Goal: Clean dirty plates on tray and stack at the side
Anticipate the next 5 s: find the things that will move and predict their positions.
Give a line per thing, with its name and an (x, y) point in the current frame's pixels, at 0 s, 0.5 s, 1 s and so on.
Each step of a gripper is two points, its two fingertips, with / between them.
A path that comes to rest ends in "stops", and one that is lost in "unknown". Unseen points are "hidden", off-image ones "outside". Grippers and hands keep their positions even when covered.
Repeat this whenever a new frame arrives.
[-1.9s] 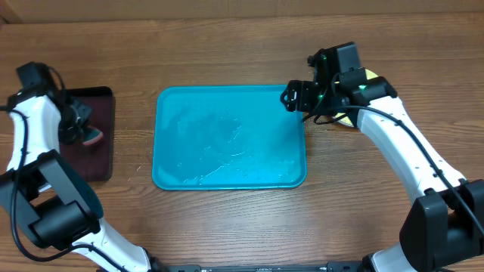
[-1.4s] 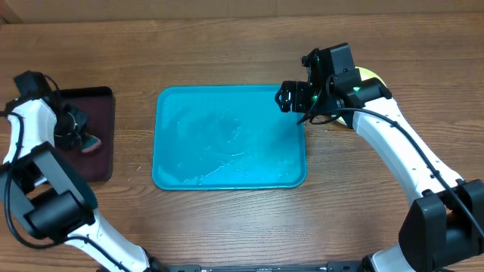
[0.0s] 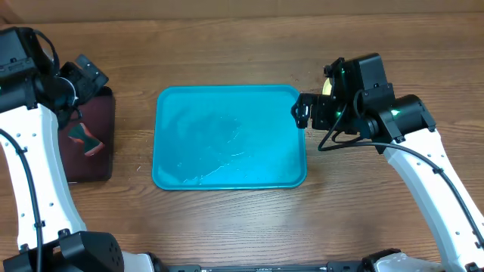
robot's right gripper: (294, 112)/(330, 114) (294, 113)/(331, 115) (296, 119)/(333, 121) (309, 120)/(348, 121) (341, 142)/(377, 145) (343, 156)/(377, 154) (345, 154)/(379, 151) (348, 151)/(382, 149) (360, 149)/(395, 153) stops

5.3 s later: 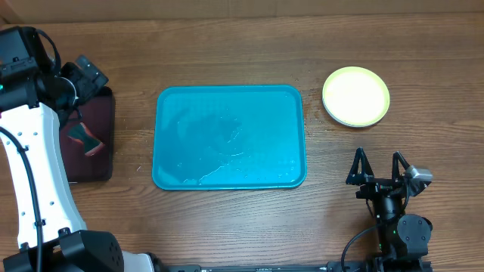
robot's left gripper: (69, 110)/(98, 78) (64, 118)/(94, 86) (71, 135)/(108, 107) (101, 172)/(140, 153) (110, 171)/(149, 159) (115, 163)/(155, 155) (118, 164)/(157, 157) (123, 162)/(164, 158) stops

